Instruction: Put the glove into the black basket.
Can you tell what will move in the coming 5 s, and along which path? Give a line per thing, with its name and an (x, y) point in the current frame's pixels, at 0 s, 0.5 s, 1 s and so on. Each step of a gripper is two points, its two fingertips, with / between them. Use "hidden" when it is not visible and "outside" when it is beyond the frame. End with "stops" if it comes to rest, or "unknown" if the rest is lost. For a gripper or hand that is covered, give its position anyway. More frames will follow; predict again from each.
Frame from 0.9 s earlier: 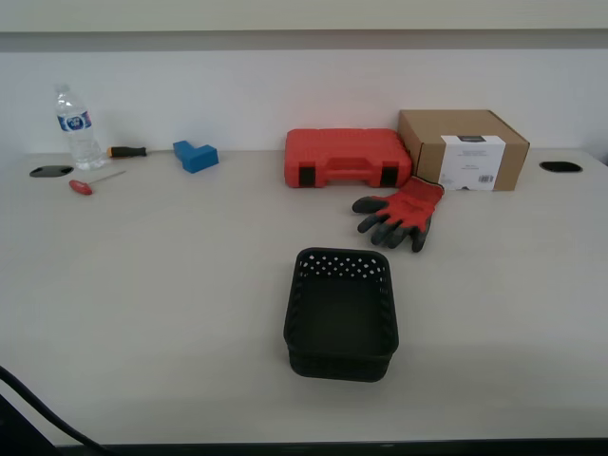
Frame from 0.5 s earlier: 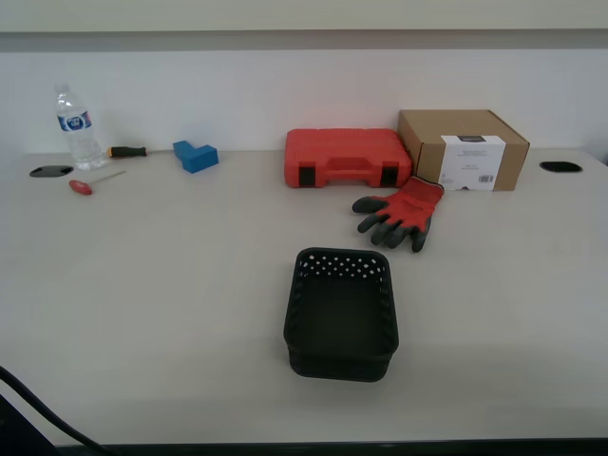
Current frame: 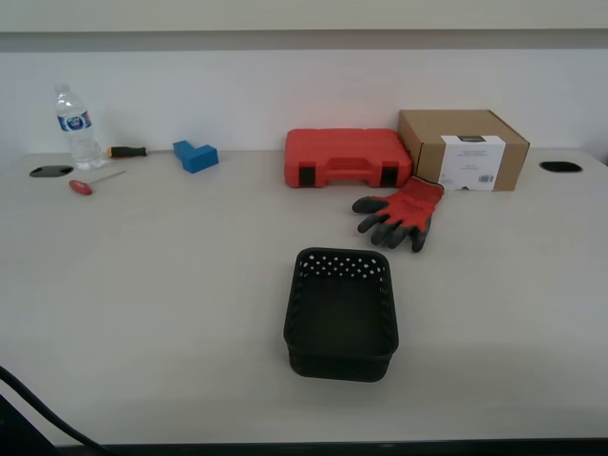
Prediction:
black robot gripper: outside outside outside outside outside outside outside (433, 48)/(468, 54) (398, 123)/(432, 125) (397, 190)/(432, 190) (406, 219)/(440, 220)

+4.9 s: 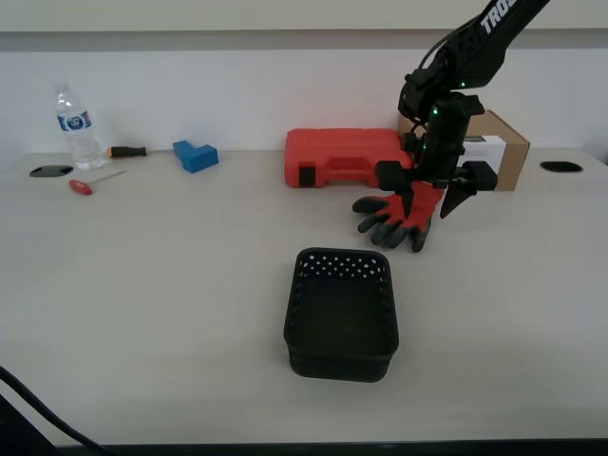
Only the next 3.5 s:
red and black work glove: (402, 212) (402, 213) (402, 214) (403, 216) (399, 156) (373, 124) (354, 202) (338, 237)
black robot gripper: (407, 218)/(441, 219) (406, 227)/(436, 228) (407, 236)/(430, 237) (415, 242)/(422, 242) (404, 161)/(409, 161) (384, 118)/(390, 120) (371, 202)/(378, 204) (348, 235)/(356, 238)

